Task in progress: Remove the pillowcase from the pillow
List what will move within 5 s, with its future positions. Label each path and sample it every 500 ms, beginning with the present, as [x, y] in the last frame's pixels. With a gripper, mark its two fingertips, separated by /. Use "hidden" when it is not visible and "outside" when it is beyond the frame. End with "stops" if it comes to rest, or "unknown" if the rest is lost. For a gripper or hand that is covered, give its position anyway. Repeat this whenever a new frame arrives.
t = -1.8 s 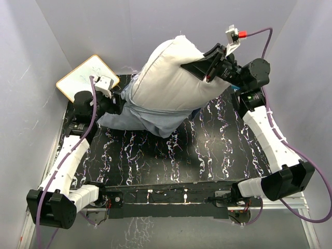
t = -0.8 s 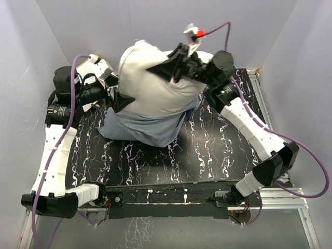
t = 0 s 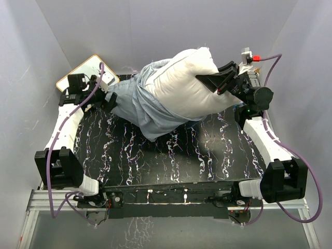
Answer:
white pillow: [175, 92] [173, 95] [173, 95] [175, 93] [180, 98] [182, 103] [182, 104] [190, 105] [197, 105] [196, 104] [194, 101]
blue-grey pillowcase: [145, 106] [142, 108] [141, 109] [142, 107] [142, 111] [140, 117] [141, 119] [156, 115] [168, 112] [162, 111] [150, 110]
robot's left gripper: [104, 93]/[117, 104] [97, 103]/[105, 116] [99, 111]/[104, 121] [104, 112]/[105, 113] [88, 85]/[88, 86] [80, 101]/[80, 101] [80, 102]/[81, 102] [96, 108]/[106, 119] [124, 135]/[134, 146] [125, 134]/[125, 134] [98, 136]/[98, 136]
robot's right gripper: [197, 75]/[197, 73] [195, 80]/[196, 78] [195, 80]/[195, 78] [196, 75]/[196, 74] [216, 62]/[216, 62] [220, 73]/[220, 74] [220, 74]/[220, 76] [244, 70]/[245, 72] [242, 84]/[243, 86] [240, 78]/[241, 80] [236, 72]/[237, 74]

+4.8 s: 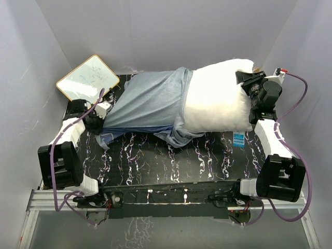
white pillow: [195, 101] [191, 96] [185, 88] [181, 91] [178, 94] [179, 96] [180, 92] [188, 96] [197, 99] [200, 101] [205, 104]
blue-grey pillowcase: [151, 108] [149, 109] [148, 107] [145, 114] [142, 122] [143, 124] [140, 120] [135, 119] [138, 111] [142, 109] [155, 114]
robot's left gripper: [102, 131]/[102, 131] [94, 114]/[106, 122] [94, 100]/[104, 112] [98, 106]/[103, 122] [96, 107]/[101, 125] [105, 134]/[107, 144] [93, 122]/[94, 123] [72, 115]/[72, 115] [68, 107]/[69, 107] [70, 94]/[71, 94] [115, 124]/[123, 137]
robot's right gripper: [238, 72]/[239, 74] [236, 54]/[236, 55] [224, 51]/[223, 50] [215, 55]/[214, 54] [207, 58]/[207, 56] [208, 63]/[208, 61] [213, 51]/[213, 50] [232, 57]/[233, 57] [258, 63]/[259, 65] [262, 66]/[264, 68] [257, 77]/[259, 78]

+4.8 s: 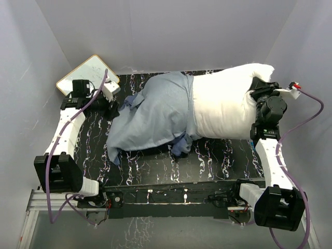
white pillow: [205, 105] [204, 101] [201, 98] [200, 91] [195, 84] [199, 86] [198, 90] [197, 91] [196, 89] [211, 80] [259, 64]
blue-grey pillowcase: [154, 115] [157, 110] [156, 109] [148, 104] [137, 104] [140, 118] [141, 127] [142, 130] [138, 131] [133, 133] [131, 137]
robot's left gripper: [112, 106]/[120, 114] [120, 132]/[126, 147] [122, 134]/[124, 137] [103, 125]/[103, 125] [86, 127]/[87, 127] [97, 100]/[107, 113] [122, 112]/[126, 125] [124, 121]/[124, 121] [99, 132]/[99, 132] [97, 129]/[97, 129] [83, 137]/[83, 137]
robot's right gripper: [255, 77]/[256, 79] [253, 73]/[254, 74] [247, 68]/[248, 69] [242, 60]/[243, 61] [252, 38]/[252, 37] [240, 45]/[240, 44] [233, 47]/[233, 46] [235, 47]/[235, 46] [248, 35]/[249, 35] [274, 32]/[276, 33] [327, 13]/[330, 15]

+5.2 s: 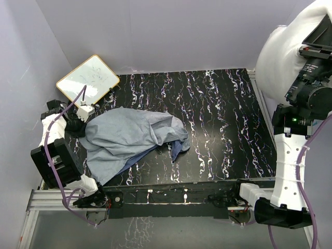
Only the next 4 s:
white pillow: [292, 54] [226, 62] [204, 99] [192, 110] [193, 107] [191, 108] [187, 106] [181, 106] [181, 106]
blue-grey pillowcase: [130, 139] [134, 141] [124, 144] [109, 139] [109, 138] [108, 140] stops
robot's left gripper: [85, 135]/[86, 135] [130, 106]/[134, 111] [111, 101]/[125, 112] [102, 93]/[118, 102] [96, 90]/[114, 94] [104, 127]/[119, 127] [103, 126]/[119, 127] stops
robot's right gripper: [329, 14]/[331, 16] [265, 15]/[266, 16] [251, 76]/[252, 77] [248, 85]/[261, 97] [262, 95]/[275, 110] [237, 113]/[253, 121] [229, 112]/[247, 117] [223, 110]/[240, 113] [222, 110]/[240, 112]

